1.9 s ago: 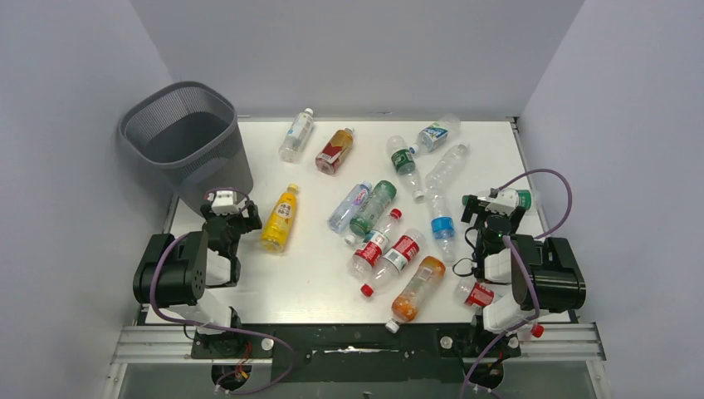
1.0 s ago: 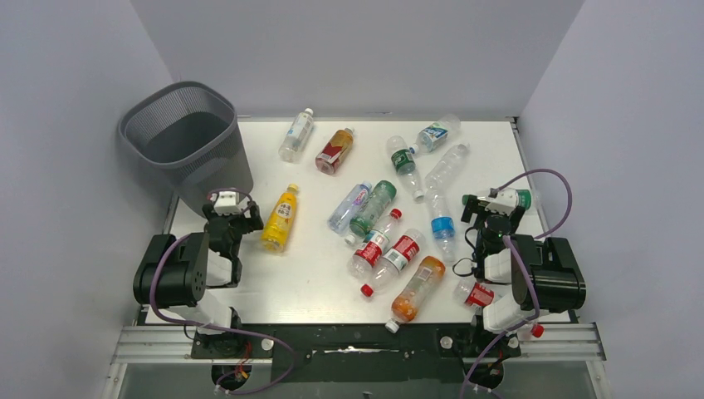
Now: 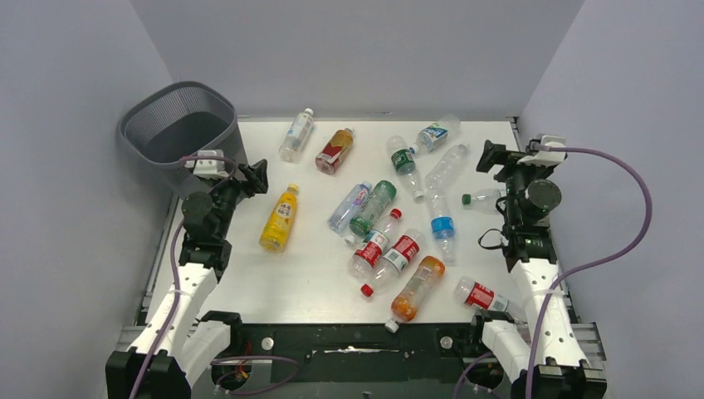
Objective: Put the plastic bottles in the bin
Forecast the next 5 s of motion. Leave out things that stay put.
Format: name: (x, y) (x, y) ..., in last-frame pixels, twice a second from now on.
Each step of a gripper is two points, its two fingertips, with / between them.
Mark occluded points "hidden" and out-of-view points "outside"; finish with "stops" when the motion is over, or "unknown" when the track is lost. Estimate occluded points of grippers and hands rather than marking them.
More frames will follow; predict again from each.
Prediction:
yellow juice bottle: (279, 219) (279, 219) (279, 219) (279, 219) (279, 219) (279, 219) (281, 219) (284, 218) (289, 209) (291, 189) (274, 144)
robot's left gripper: (233, 159)/(265, 159) (231, 122)/(260, 120) (289, 123)/(299, 127) (329, 163)/(340, 161) (303, 179)/(325, 175) (275, 193)/(297, 182) (266, 217)/(291, 206) (271, 217)/(300, 213) (275, 222)/(292, 221) (278, 202)/(297, 200) (269, 147)/(291, 144)
robot's right gripper: (490, 141)/(529, 146) (494, 105)/(536, 108) (472, 127)/(508, 128) (477, 158)/(513, 166) (460, 171)/(492, 179) (444, 184)/(470, 192) (430, 186)/(456, 193) (427, 190)/(453, 197) (428, 194)/(454, 202) (438, 203)/(465, 216) (438, 202)/(465, 216)

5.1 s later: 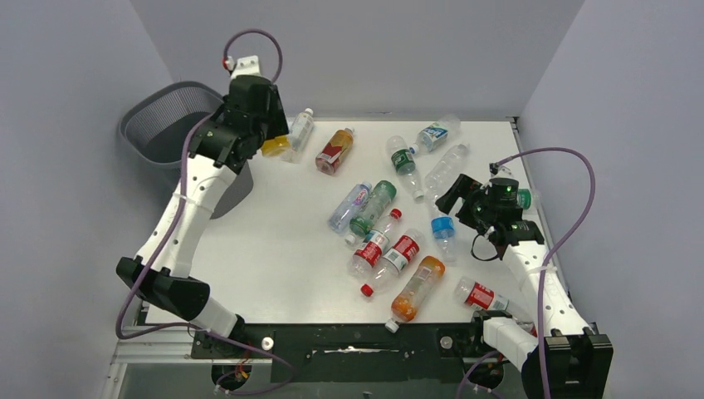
yellow juice bottle: (267, 130) (207, 108) (181, 128) (201, 153) (205, 147) (199, 159) (200, 162) (212, 167) (217, 170) (219, 171) hidden
clear bottle with bright blue label: (442, 224) (442, 224) (442, 224) (442, 224) (442, 224) (442, 224) (442, 223) (443, 218) (443, 198) (435, 175) (420, 159)
robot's left gripper: (256, 126)/(278, 121) (193, 102)/(215, 92) (159, 129)/(180, 118) (151, 134)/(183, 117) (155, 130)/(188, 112) (168, 147)/(200, 130) (173, 152)/(204, 135) (184, 154)/(214, 138) (231, 138)/(260, 126) (268, 145)/(292, 136) (303, 148)/(324, 141)
robot's right gripper: (437, 202)/(464, 216) (436, 202)/(462, 216) (435, 203)/(461, 217) (437, 208)/(464, 222) (435, 213)/(463, 223) (433, 218)/(462, 227) (432, 220)/(455, 226) (436, 219)/(451, 223) (439, 196)/(453, 199) (432, 172)/(445, 174) (416, 161)/(425, 161)

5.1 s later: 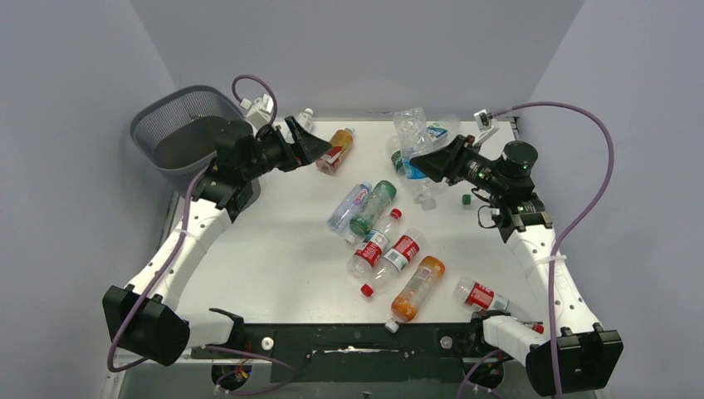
clear bottle with bright blue label: (416, 155) (398, 161) (380, 169) (368, 176) (351, 162) (299, 126) (224, 98) (196, 119) (203, 156) hidden hidden
robot's left gripper: (310, 151)/(331, 144) (345, 150)/(362, 148) (357, 151)/(377, 154) (356, 151)/(371, 153) (346, 144)/(360, 145) (281, 100)/(297, 98) (191, 71)/(210, 65) (135, 90)/(168, 72) (150, 92)/(185, 73) (224, 111)/(256, 100) (274, 163)/(304, 156)
robot's right gripper: (412, 160)/(420, 159) (396, 167)/(402, 165) (380, 172)/(385, 171) (364, 182)/(370, 181) (359, 185)/(372, 184) (364, 191)/(380, 189) (365, 194)/(383, 193) (367, 197)/(385, 195) (367, 196)/(386, 195) (373, 207)/(396, 211) (392, 192)/(415, 206)

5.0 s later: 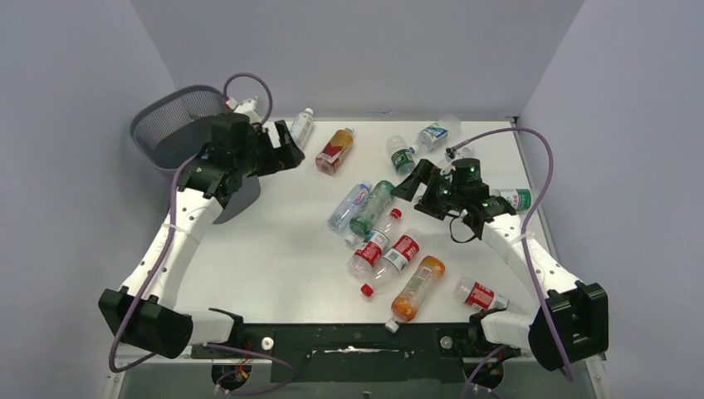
orange drink bottle with white cap: (417, 291) (417, 291) (417, 291) (417, 291) (415, 291) (411, 288) (405, 274) (398, 253) (391, 231) (386, 224) (383, 224)
robot's left gripper: (273, 162)/(304, 155) (304, 200)/(336, 203) (312, 233)/(345, 238) (321, 240)/(355, 246) (322, 240)/(355, 248) (325, 247)/(357, 256) (343, 248)/(373, 257) (362, 242)/(388, 253) (363, 243)/(391, 255) (366, 243)/(395, 256) (372, 252)/(393, 262)
robot's right gripper: (392, 192)/(414, 206) (402, 207)/(427, 220) (408, 250)/(437, 266) (409, 267)/(439, 286) (405, 272)/(433, 292) (408, 273)/(422, 283) (407, 252)/(422, 261) (394, 232)/(409, 240) (381, 216)/(395, 223) stops

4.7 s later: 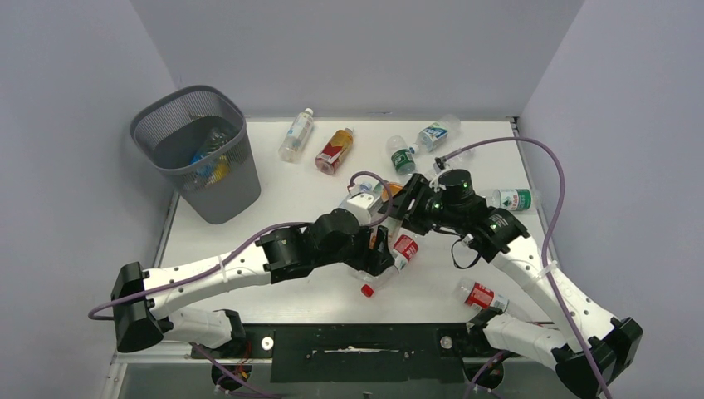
orange drink bottle with white cap: (384, 224) (382, 225) (375, 220) (343, 195) (279, 120) (215, 104) (191, 136) (204, 171) hidden hidden (205, 176)
robot's left gripper: (371, 249)/(392, 260) (373, 253)/(393, 263) (363, 251)/(385, 261) (334, 222)/(357, 228) (273, 144)/(300, 144) (194, 111)/(221, 105) (165, 128)/(197, 114) (183, 125)/(215, 111) (267, 146)/(301, 144) (287, 176)/(320, 177) (289, 191)/(321, 192)
robot's right gripper: (379, 210)/(391, 218) (377, 209)/(395, 224) (378, 208)/(400, 226) (402, 209)/(426, 226) (407, 218)/(431, 235) (410, 224)/(434, 241) (408, 225)/(432, 241) (402, 224)/(428, 241) (429, 200)/(455, 224) (476, 179)/(497, 209) (500, 183)/(518, 212)

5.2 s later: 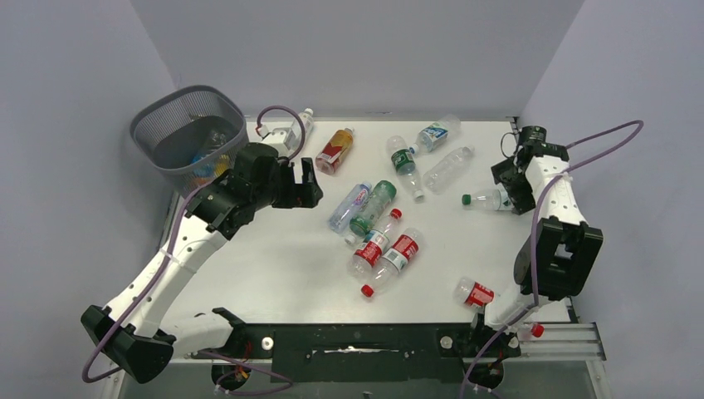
clear bottle with green cap and green-white label: (502, 199) (502, 199) (503, 202) (505, 206) (473, 198) (439, 189) (404, 181) (385, 185) (377, 188) stops
robot's left gripper: (290, 192)/(322, 193) (291, 195)/(323, 197) (294, 195)/(325, 198) (296, 198)/(327, 200) (306, 210)/(333, 212) (320, 215)/(342, 219) (344, 227)/(364, 234) (355, 227)/(374, 233) (362, 226)/(375, 230) stops
robot's right gripper: (499, 184)/(516, 212) (496, 188)/(510, 214) (493, 193)/(507, 218) (491, 205)/(502, 221) (475, 182)/(489, 197) (439, 175)/(457, 188) (387, 184)/(408, 192) (368, 192)/(389, 198) (358, 199)/(379, 205) (356, 199)/(380, 205) (348, 194)/(380, 204)

